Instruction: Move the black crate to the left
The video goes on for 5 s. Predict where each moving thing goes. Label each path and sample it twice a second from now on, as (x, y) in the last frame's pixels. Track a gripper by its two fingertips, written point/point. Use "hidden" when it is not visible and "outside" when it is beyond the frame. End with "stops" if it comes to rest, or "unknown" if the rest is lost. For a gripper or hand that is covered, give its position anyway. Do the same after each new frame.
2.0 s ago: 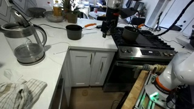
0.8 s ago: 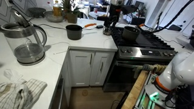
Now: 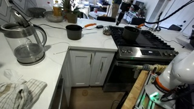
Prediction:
gripper: (119, 23)/(117, 26) (120, 23)/(119, 25) (120, 23)/(119, 25) (119, 23)/(118, 25) (117, 26)/(116, 28) (116, 28)/(115, 30) (113, 29)/(113, 32) (111, 30)/(111, 33) (109, 31)/(109, 34) (109, 32)/(109, 33) (109, 31)/(109, 32)

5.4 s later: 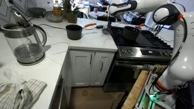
black wire crate: (106, 30) (105, 28) (103, 27) (102, 27) (101, 30) (100, 32) (96, 33) (92, 34) (89, 34) stops
gripper: (108, 30)/(108, 30) (106, 28)/(106, 28) (104, 27)/(104, 27) (104, 28)/(104, 28) (103, 31)/(103, 31) (103, 32)/(103, 33) (99, 34)/(99, 34) (95, 35)/(95, 36) (93, 36)/(93, 36) (91, 35)/(91, 36) (90, 34)/(92, 36)

